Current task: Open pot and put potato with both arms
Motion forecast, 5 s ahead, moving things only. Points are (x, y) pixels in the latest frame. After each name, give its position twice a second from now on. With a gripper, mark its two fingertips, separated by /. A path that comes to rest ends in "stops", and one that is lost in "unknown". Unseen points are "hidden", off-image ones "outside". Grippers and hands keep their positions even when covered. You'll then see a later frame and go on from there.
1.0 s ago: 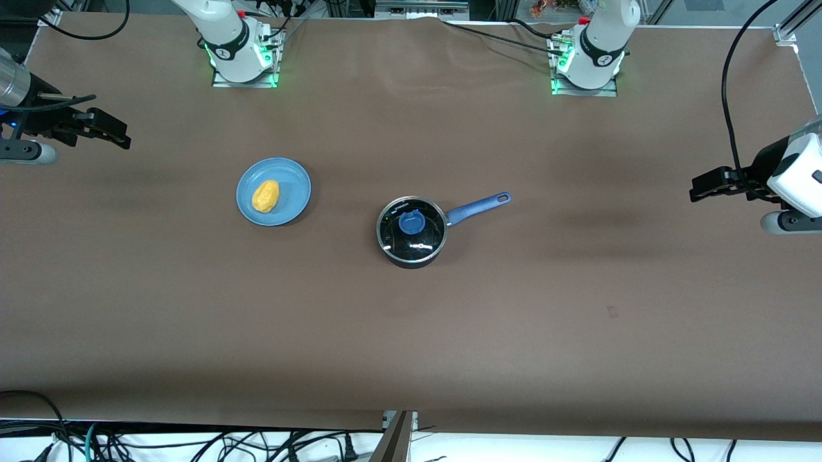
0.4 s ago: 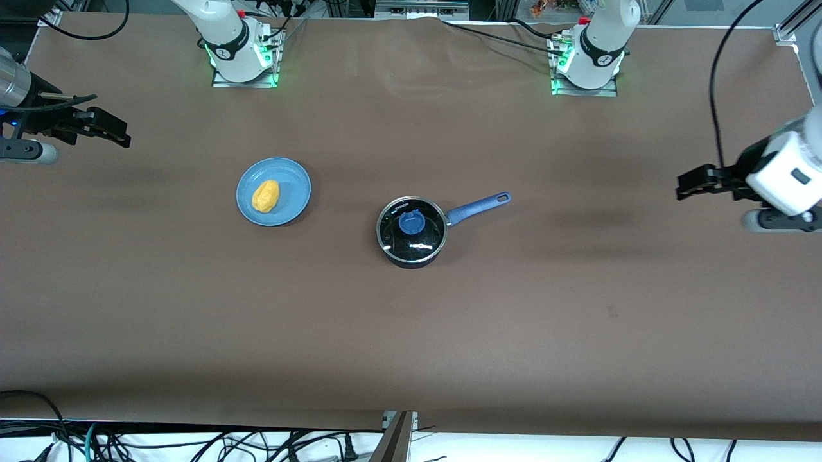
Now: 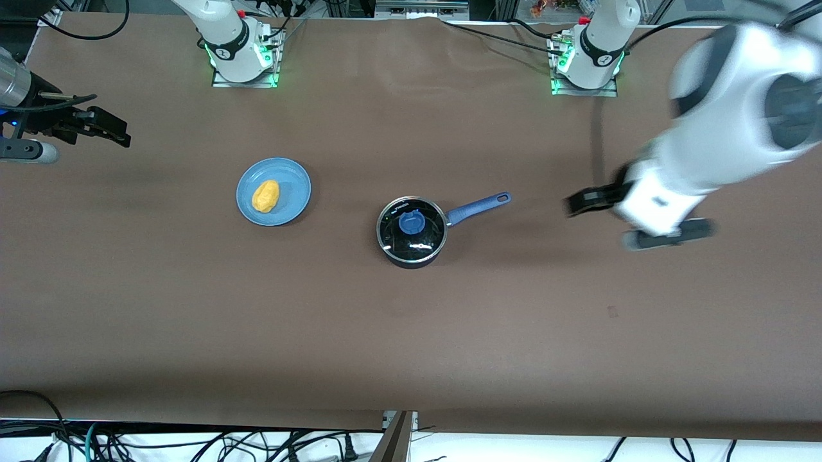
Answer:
glass pot lid with blue knob: (411, 228) (411, 228) (411, 228) (411, 230) (411, 231) (419, 236) (500, 267) (597, 275) (629, 273) stops
robot's left gripper: (574, 210)/(619, 203) (436, 221)/(474, 208) (397, 225)/(432, 212) (393, 225)/(427, 213) (398, 225)/(421, 217) (399, 229)/(423, 221) (467, 259)/(494, 252) (607, 270)/(634, 273) (628, 265)/(652, 271) (623, 261)/(648, 267) (643, 250)/(679, 258)
robot's right gripper: (78, 140)/(127, 143) (79, 138)/(128, 140) (80, 137)/(128, 140) (80, 136)/(128, 139) (80, 136)/(129, 139) (82, 136)/(130, 139) (135, 146)/(182, 146) (212, 181)/(250, 190) (236, 187)/(268, 200) (249, 191)/(279, 203) (259, 195)/(278, 202)

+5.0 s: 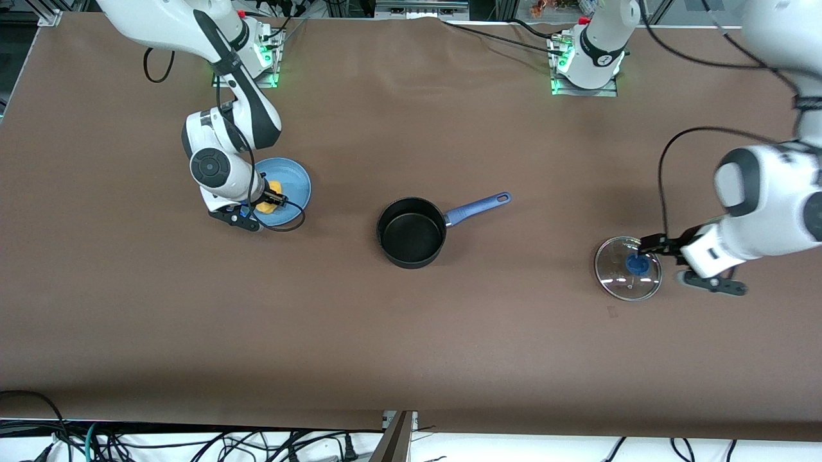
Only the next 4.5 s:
yellow potato: (268, 196) (265, 197) (329, 205) (387, 225) (412, 234) (419, 238) (421, 237) (421, 235) (421, 232) (415, 229)
robot's left gripper: (640, 252)/(676, 260) (680, 219)/(723, 220) (692, 191)/(742, 191) stops
robot's right gripper: (259, 194)/(278, 202) (254, 193)/(276, 200) (321, 203)/(344, 210) (391, 227)/(413, 233) (402, 226)/(423, 232) (399, 225)/(430, 233) (367, 221)/(402, 231) (221, 214)/(265, 221) (114, 198)/(161, 199) (100, 169)/(148, 167)

